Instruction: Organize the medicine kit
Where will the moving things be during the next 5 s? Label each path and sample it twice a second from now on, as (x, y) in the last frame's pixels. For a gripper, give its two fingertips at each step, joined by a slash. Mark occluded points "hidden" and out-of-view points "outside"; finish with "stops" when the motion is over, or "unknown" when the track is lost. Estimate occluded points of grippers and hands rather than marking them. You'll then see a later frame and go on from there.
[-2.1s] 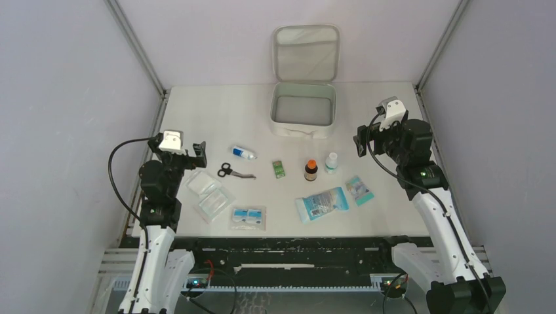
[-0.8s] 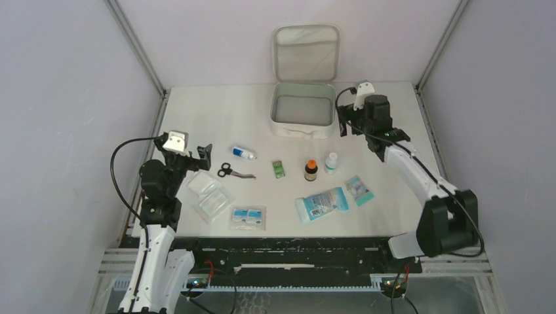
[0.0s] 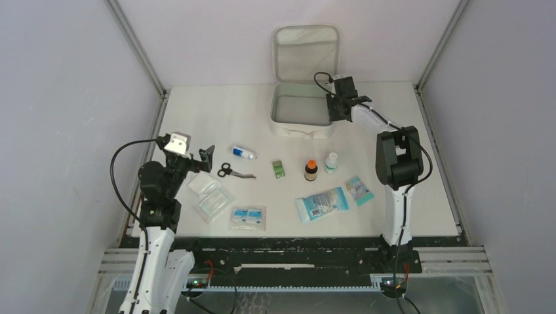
white medicine case with hinged lid: (304, 82) (295, 95) (289, 112) (289, 116) stops
white bottle with teal label: (331, 163) (331, 163) (331, 163) (331, 163) (331, 163) (328, 162) (317, 157) (306, 152) (303, 158) (301, 160) (307, 145)
robot's left gripper: (186, 137)/(213, 145) (190, 137)/(216, 146) (203, 138)/(227, 150) (214, 140)/(236, 156) (217, 140)/(239, 158) (219, 141)/(240, 159) (237, 139)/(253, 160) (283, 138)/(289, 164) (301, 157)/(302, 175) (303, 162)/(304, 172) (303, 151)/(307, 159)
robot's right gripper: (331, 117)/(337, 116) (331, 129)/(333, 129) (325, 144)/(328, 143) (325, 141)/(340, 135) (326, 158)/(339, 149) (329, 158)/(333, 155) (330, 150)/(334, 145) (308, 145)/(310, 139) (304, 155)/(305, 149) (303, 157)/(304, 150) (321, 143)/(329, 127)

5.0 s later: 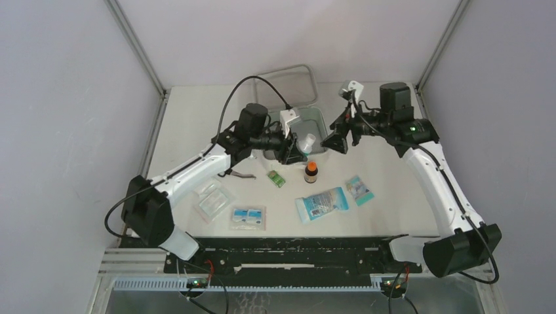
white bottle with teal label: (307, 145) (307, 130) (311, 134) (316, 138) (318, 142) (319, 144) (320, 144) hidden hidden hidden (320, 144)
robot's left gripper: (303, 150)/(307, 158) (304, 138)/(311, 140) (309, 144)/(317, 142) (318, 151)/(325, 148) (317, 154)/(329, 149) (311, 148)/(328, 145) (275, 119)/(295, 126) (231, 122)/(253, 132) (231, 130)/(251, 145) (257, 144)/(268, 164) (293, 161)/(291, 187)
robot's right gripper: (321, 143)/(330, 127) (345, 138)/(359, 128) (344, 139)/(358, 130) (344, 139)/(358, 131) (344, 140)/(357, 131) (341, 142)/(354, 132) (319, 158)/(333, 143) (309, 173)/(318, 161) (307, 171)/(310, 166) (306, 166)/(309, 160) (308, 170)/(309, 164)

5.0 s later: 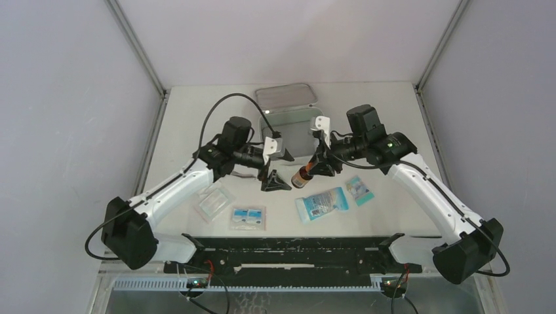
brown bottle with orange cap: (303, 175) (304, 176) (306, 171) (302, 144) (302, 141) (302, 143) (308, 145) (309, 145) (314, 144) stops
robot's left gripper: (294, 162)/(292, 188) (307, 170)/(306, 188) (310, 171)/(309, 181) (300, 143)/(305, 149) (300, 137)/(307, 137) (300, 148)/(308, 145) (305, 153)/(315, 149) (307, 153)/(318, 147) (309, 147)/(322, 142) (289, 122)/(307, 129) (262, 112)/(282, 127)
robot's right gripper: (308, 170)/(309, 164) (310, 172)/(310, 166) (313, 169)/(315, 159) (330, 151)/(342, 132) (332, 148)/(345, 133) (331, 148)/(344, 134) (331, 149)/(344, 134) (331, 149)/(343, 135) (331, 149)/(344, 135) (334, 149)/(348, 136) (337, 149)/(355, 133)

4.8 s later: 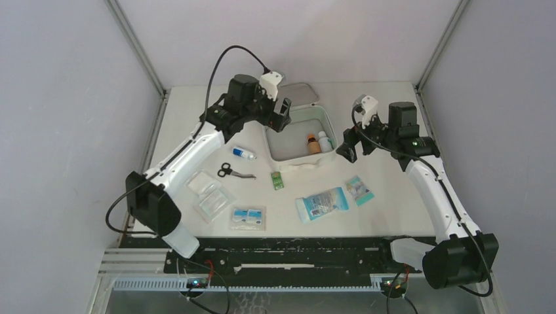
robot's left gripper: (270, 107)/(290, 120) (252, 131)/(269, 151) (240, 155)/(252, 176) (243, 162)/(251, 181) (267, 176)/(262, 197) (279, 179)/(266, 197) (286, 176)/(272, 189) (283, 180)/(274, 187) (285, 183)/(282, 192) (284, 179)/(281, 193) (281, 179)/(279, 186)
robot's right gripper: (337, 150)/(355, 134) (336, 151)/(353, 133) (329, 154)/(344, 136) (322, 159)/(336, 141) (322, 160)/(336, 142) (324, 159)/(338, 141) (325, 158)/(339, 141) (326, 158)/(340, 141) (327, 157)/(341, 140) (328, 157)/(342, 139) (331, 154)/(346, 136)

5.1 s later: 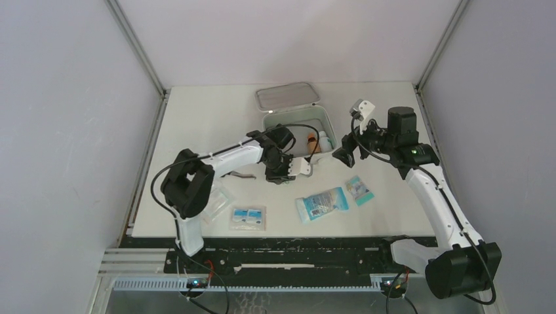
robot's left gripper: (281, 177)/(280, 183) (291, 144)/(292, 151) (304, 125)/(306, 131) (309, 120)/(311, 127) (309, 117)/(312, 125) (311, 116)/(314, 125) (297, 115)/(303, 129) (292, 118)/(297, 132) (298, 117)/(300, 129) (300, 116)/(302, 129) (282, 107)/(289, 128)
robot's right gripper: (333, 153)/(349, 135) (335, 151)/(352, 133) (338, 149)/(356, 132) stops

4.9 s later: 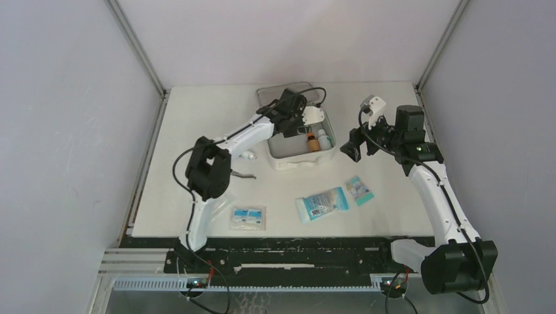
black-handled scissors: (234, 172) (234, 172) (234, 172) (234, 172) (234, 172) (234, 172) (234, 172) (235, 174) (241, 179) (247, 184) (247, 184)
robot's left gripper: (287, 108)/(292, 128) (246, 119)/(259, 140) (230, 159)/(241, 179) (238, 166)/(241, 185) (242, 164)/(242, 179) (243, 168)/(243, 179) (244, 171)/(243, 183) (244, 175)/(243, 183) (259, 183)/(259, 186) (265, 184)/(265, 193) (256, 182)/(255, 191)

